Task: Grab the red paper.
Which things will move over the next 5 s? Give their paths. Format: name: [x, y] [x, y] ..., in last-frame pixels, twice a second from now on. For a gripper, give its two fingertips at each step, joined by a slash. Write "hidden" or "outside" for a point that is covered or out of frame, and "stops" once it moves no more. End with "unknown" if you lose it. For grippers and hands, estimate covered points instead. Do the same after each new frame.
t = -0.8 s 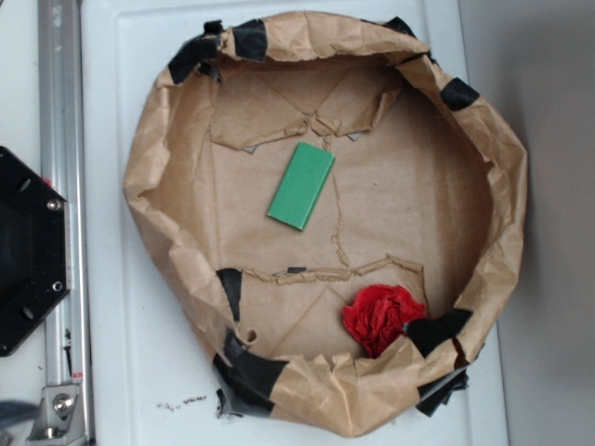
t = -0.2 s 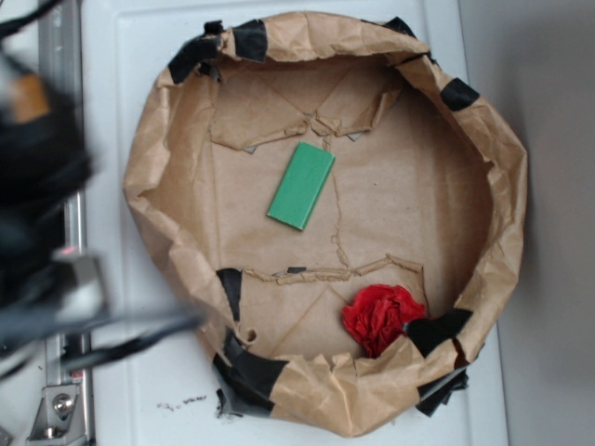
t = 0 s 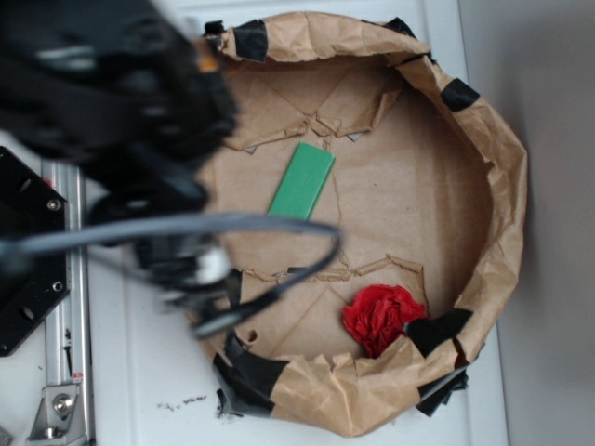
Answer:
crumpled red paper: [383, 321] [381, 321] [370, 325] [344, 339] [305, 346] [293, 345] [293, 345] [293, 345] [300, 347] [302, 344] [310, 336]
robot's right gripper: [157, 141]/[194, 256] [317, 202]/[391, 259] [356, 270]/[432, 308] [316, 344]/[385, 389] [310, 343]/[338, 365] [335, 222]/[354, 242] [317, 188]/[374, 238] [262, 274]/[324, 343] [209, 318]/[264, 387] [260, 327]/[319, 389] [291, 280]/[356, 340]

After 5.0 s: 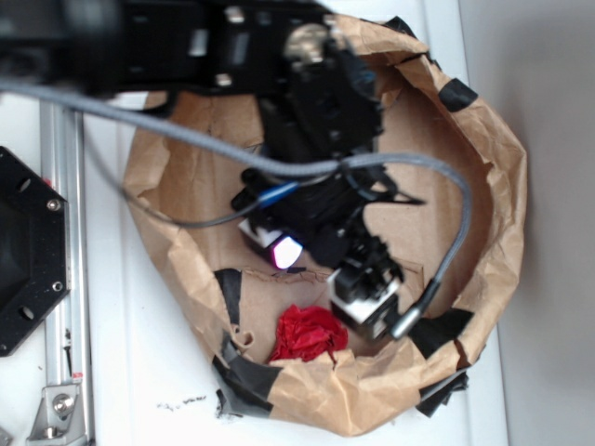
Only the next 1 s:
robot's right gripper: [291, 280]/[356, 340] [247, 336]/[302, 399] [242, 386]/[276, 437]

